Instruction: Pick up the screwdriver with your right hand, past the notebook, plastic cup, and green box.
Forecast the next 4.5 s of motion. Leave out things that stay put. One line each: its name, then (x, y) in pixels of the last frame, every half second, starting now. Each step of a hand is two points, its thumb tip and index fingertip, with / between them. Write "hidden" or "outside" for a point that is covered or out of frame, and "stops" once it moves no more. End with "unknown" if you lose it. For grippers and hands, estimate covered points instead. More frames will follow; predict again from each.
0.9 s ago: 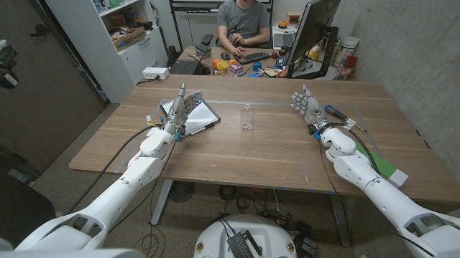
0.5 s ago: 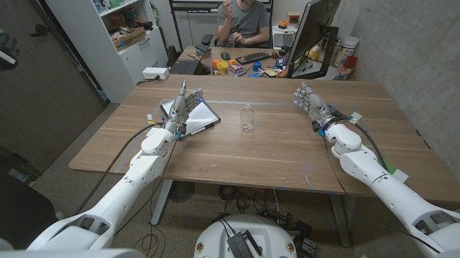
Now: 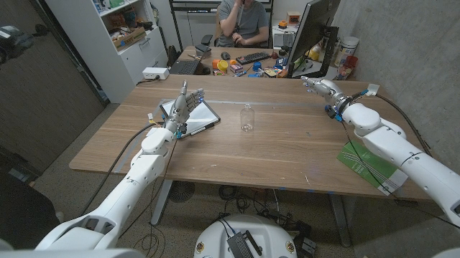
blue and black screwdriver: (343, 117) (343, 117) (343, 117) (343, 117) (343, 117) (343, 117) (341, 117) (341, 118) (343, 100) (355, 62)
right robot hand: (302, 77)/(304, 83) (307, 84)/(314, 82) (315, 92)/(324, 86) (321, 100)/(333, 90) (326, 108)/(341, 99) (328, 113)/(343, 108) (330, 116)/(339, 110) (330, 118)/(338, 111) (332, 99)/(341, 92) (341, 61)/(349, 54)
gloved human hand: (32, 43)/(30, 36) (46, 49)/(45, 42) (55, 61)/(62, 56) (63, 70)/(76, 68) (70, 75)/(83, 72) (78, 79)/(91, 77) (76, 90)/(88, 81) (61, 80)/(76, 71) (28, 39)/(44, 31) outside
bare human hand on the left: (239, 2)/(241, 0) (238, 1)/(238, 0) (237, 1)/(237, 0) (235, 2)/(234, 0) (234, 2)/(233, 0) (234, 2)/(233, 0) (234, 2)/(233, 0) (234, 2)/(233, 0) (234, 3)/(233, 0) (242, 44)/(240, 48)

